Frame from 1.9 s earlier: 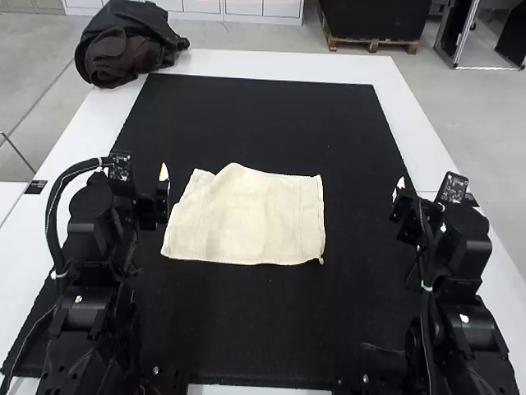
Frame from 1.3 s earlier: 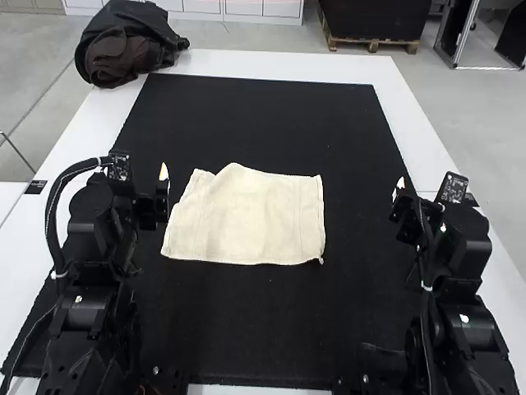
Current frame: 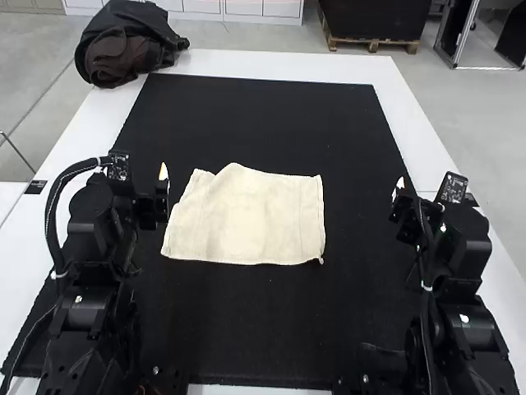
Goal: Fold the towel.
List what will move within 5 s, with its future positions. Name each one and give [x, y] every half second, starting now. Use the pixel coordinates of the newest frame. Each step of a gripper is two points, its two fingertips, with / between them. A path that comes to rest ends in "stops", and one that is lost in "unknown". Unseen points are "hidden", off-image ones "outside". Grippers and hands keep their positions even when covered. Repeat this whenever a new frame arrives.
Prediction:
robot's left gripper: [120, 166]/[163, 167] [120, 166]/[163, 167] [120, 166]/[163, 167] [120, 166]/[163, 167] [109, 139]/[156, 144] [91, 51]/[144, 59] [124, 94]/[164, 96] [141, 180]/[176, 182] [151, 180]/[183, 180] [158, 178]/[188, 177] [165, 174]/[193, 173]
robot's right gripper: [404, 179]/[445, 190] [404, 179]/[445, 190] [404, 179]/[445, 190] [403, 179]/[444, 190] [417, 157]/[466, 160] [420, 85]/[470, 82] [374, 150]/[408, 151] [363, 179]/[395, 177] [333, 183]/[362, 179] [325, 182]/[352, 179] [317, 183]/[343, 181]

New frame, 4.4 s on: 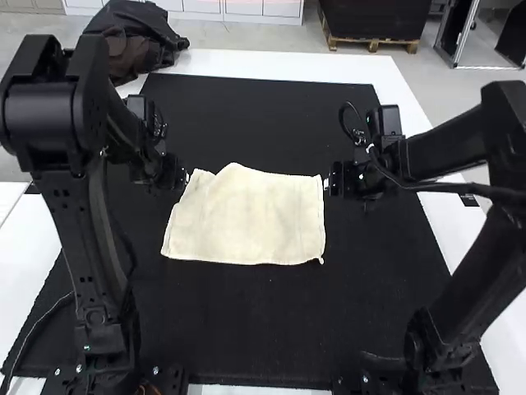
robot's left gripper: [156, 178]/[186, 177] [164, 176]/[192, 175] [176, 182]/[203, 182] [178, 183]/[204, 182] [177, 182]/[204, 181] [176, 179]/[203, 179] [182, 174]/[197, 174] [189, 180]/[189, 180] [184, 182]/[204, 182] [171, 176]/[193, 174] [173, 167]/[195, 165]
robot's right gripper: [327, 181]/[355, 178] [318, 185]/[344, 182] [315, 179]/[341, 177] [314, 185]/[339, 183] [310, 187]/[335, 186] [308, 187]/[333, 186] [313, 187]/[321, 186] [316, 188]/[316, 188] stops

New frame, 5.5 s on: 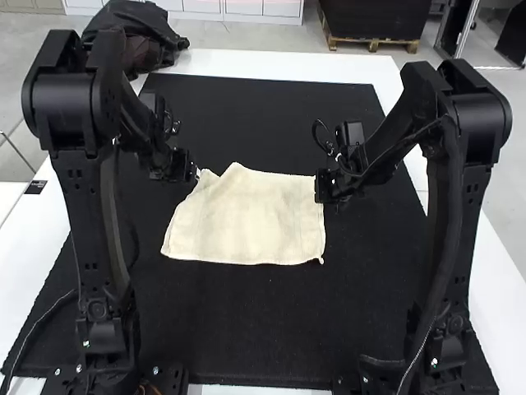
robot's left gripper: [176, 175]/[200, 174] [184, 178]/[210, 177] [188, 184]/[198, 184] [193, 183]/[193, 183] [193, 170]/[193, 170] [187, 165]/[187, 165] [184, 167]/[184, 167] [183, 159]/[183, 159] [178, 159]/[178, 159] [176, 168]/[176, 168] [176, 177]/[176, 177]
robot's right gripper: [317, 188]/[317, 188] [317, 188]/[317, 188] [317, 188]/[317, 188] [316, 189]/[316, 189] [320, 189]/[320, 189] [321, 177]/[321, 177] [324, 168]/[324, 168] [325, 173]/[325, 173] [325, 168]/[325, 168] [326, 184]/[326, 184] [332, 190]/[332, 190]

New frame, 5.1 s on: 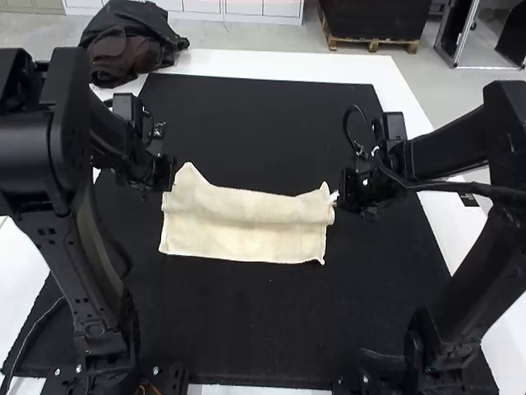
cream towel: [245, 221] [246, 226] [245, 231] stops
robot's left gripper: [176, 179]/[176, 179] [174, 189]/[174, 189] [169, 196]/[169, 196] [169, 209]/[169, 209] [154, 215]/[179, 215] [150, 202]/[181, 202] [147, 194]/[179, 195] [146, 193]/[178, 194] [145, 193]/[178, 194] [144, 192]/[177, 192] [123, 177]/[159, 175]
robot's right gripper: [331, 194]/[331, 194] [332, 201]/[332, 201] [333, 215]/[333, 215] [333, 233]/[333, 233] [325, 229]/[346, 232] [319, 227]/[344, 230] [314, 233]/[339, 236] [306, 227]/[330, 229] [305, 230]/[329, 232] [315, 235]/[315, 235] [321, 222]/[321, 222]

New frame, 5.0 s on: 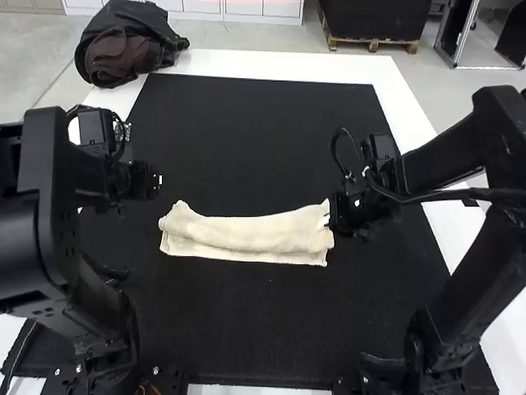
cream towel: [246, 235] [246, 233] [240, 232] [232, 230] [223, 230] [215, 230] [208, 229] [202, 229] stops
robot's right gripper: [321, 222]/[321, 222] [319, 217]/[319, 217] [292, 201]/[292, 201] [265, 197]/[265, 197] [239, 199]/[239, 199] [211, 205]/[211, 205] [193, 206]/[193, 206] [178, 202]/[178, 202] [158, 198]/[171, 197] [155, 195]/[174, 195] [161, 144]/[175, 147]

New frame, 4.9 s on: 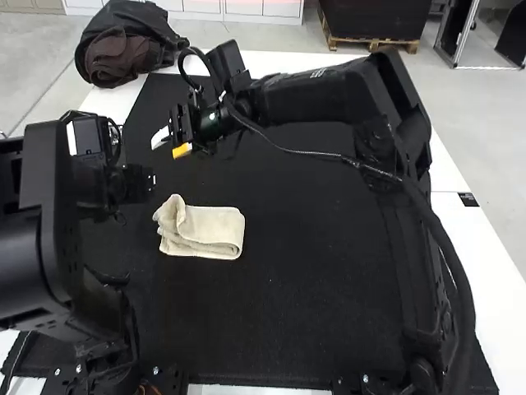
robot's left gripper: [114, 180]/[151, 175] [114, 180]/[151, 175] [114, 178]/[151, 173] [113, 174]/[150, 169] [113, 172]/[150, 168] [113, 171]/[150, 167] [113, 170]/[150, 166] [113, 169]/[150, 164] [111, 159]/[148, 154] [104, 124]/[143, 120] [103, 23]/[148, 21]
robot's right gripper: [153, 141]/[173, 145] [189, 174]/[189, 174] [196, 198]/[196, 198] [192, 207]/[192, 207] [183, 210]/[183, 210] [175, 212]/[175, 212] [169, 219]/[169, 219] [170, 221]/[170, 221] [167, 208]/[167, 208] [170, 114]/[170, 114] outside

